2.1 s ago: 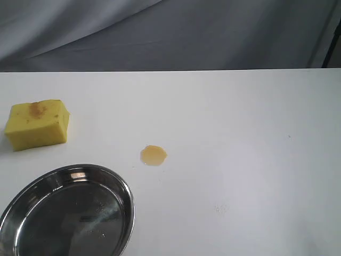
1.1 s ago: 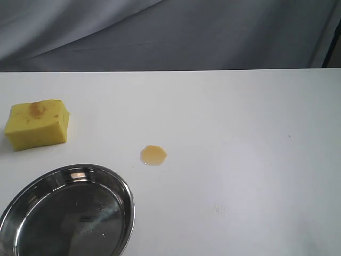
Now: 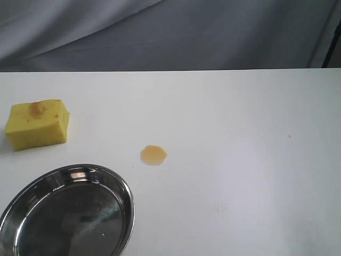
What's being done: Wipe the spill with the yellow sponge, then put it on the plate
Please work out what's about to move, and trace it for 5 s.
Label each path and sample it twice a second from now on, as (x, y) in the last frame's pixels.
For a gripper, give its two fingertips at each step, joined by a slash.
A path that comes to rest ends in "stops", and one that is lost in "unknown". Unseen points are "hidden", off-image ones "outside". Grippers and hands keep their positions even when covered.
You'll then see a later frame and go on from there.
robot's right gripper: outside outside outside (250, 68)/(250, 68) (185, 86)/(185, 86) (62, 118)/(72, 107) (30, 114)/(54, 94) (39, 114)/(63, 98) (46, 119)/(71, 110) (54, 105)/(79, 101) (51, 117)/(75, 109)

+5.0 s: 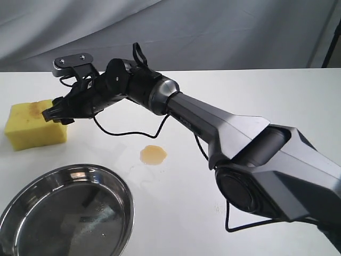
yellow sponge: (37, 125) (37, 125) (38, 124) (38, 125) (60, 126) (99, 127) (138, 128) (156, 135) (160, 147) stops
robot's right gripper: (51, 117)/(75, 109) (42, 123)/(66, 115) (48, 119)/(55, 115) (49, 121)/(49, 121) (69, 113)/(70, 113) (122, 104)/(123, 104) (152, 93)/(152, 93) (171, 134)/(171, 134) (177, 150)/(178, 149) (170, 146)/(186, 135) (149, 135)/(166, 124)

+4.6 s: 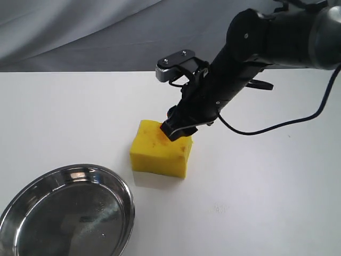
yellow sponge: (161, 149) (161, 149) (154, 154) (143, 161) (163, 146) (149, 154) (139, 160) (194, 134) (162, 157) (157, 162) (196, 143)
round steel plate: (66, 220) (66, 220) (66, 220) (66, 220) (63, 222) (63, 222) (63, 222) (63, 222) (62, 223) (59, 225) (55, 228)
robot's right gripper: (169, 137)/(186, 126) (142, 137)/(159, 125) (150, 150)/(159, 143) (132, 163)/(133, 161) (155, 143)/(156, 142) (163, 138)/(164, 137) (126, 163)/(127, 162) (192, 130)/(193, 130) (171, 139)/(172, 139) (133, 165)/(134, 164) (203, 135)/(204, 134)

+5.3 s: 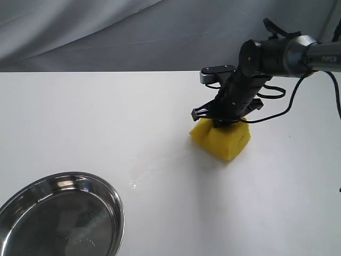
yellow sponge: (221, 135) (196, 141) (194, 142) (204, 139) (173, 154) (148, 149) (149, 144) (151, 167) (156, 172) stops
robot's right gripper: (216, 131)/(217, 131) (156, 153)/(157, 153) (170, 146)/(170, 145) (213, 130)/(214, 130) (144, 163)/(145, 162) (138, 156)/(139, 155) (141, 115)/(142, 115) (142, 153)/(143, 153) (133, 166)/(156, 156) (146, 123)/(168, 110) (170, 155)/(188, 144)

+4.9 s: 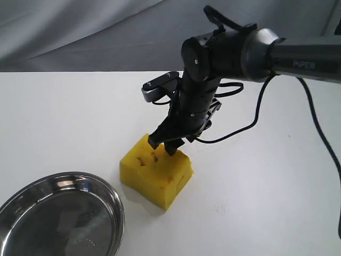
yellow sponge: (156, 171) (158, 167) (163, 140) (141, 133) (146, 145) (144, 154) (140, 162) (136, 171) (135, 174) (144, 163) (159, 146)
robot's right gripper: (169, 150)/(188, 138) (177, 153)/(180, 151) (174, 113)/(174, 113) (143, 112)/(144, 112) (168, 116)/(168, 116) (135, 153)/(136, 153) (122, 181)/(127, 176) (101, 187)/(116, 173) (115, 153)/(129, 140) (153, 176)/(164, 164) (160, 157)/(160, 156)

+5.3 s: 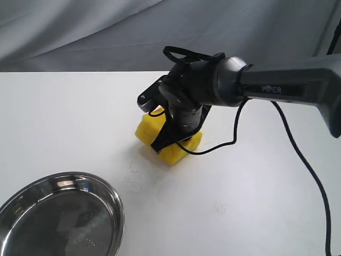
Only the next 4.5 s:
yellow sponge: (168, 135) (154, 147) (121, 165) (122, 169) (132, 168) (165, 154) (200, 123) (114, 125) (59, 218) (63, 242)
round steel plate: (55, 228) (55, 228) (51, 233) stops
robot's right gripper: (185, 135)/(186, 134) (172, 143)/(172, 143) (131, 164)/(132, 164) (178, 133)/(179, 132) (172, 162)/(173, 161) (179, 145)/(180, 145) (228, 122)/(228, 122) (137, 116)/(137, 116) (80, 215)/(81, 214) (64, 233)/(76, 210)

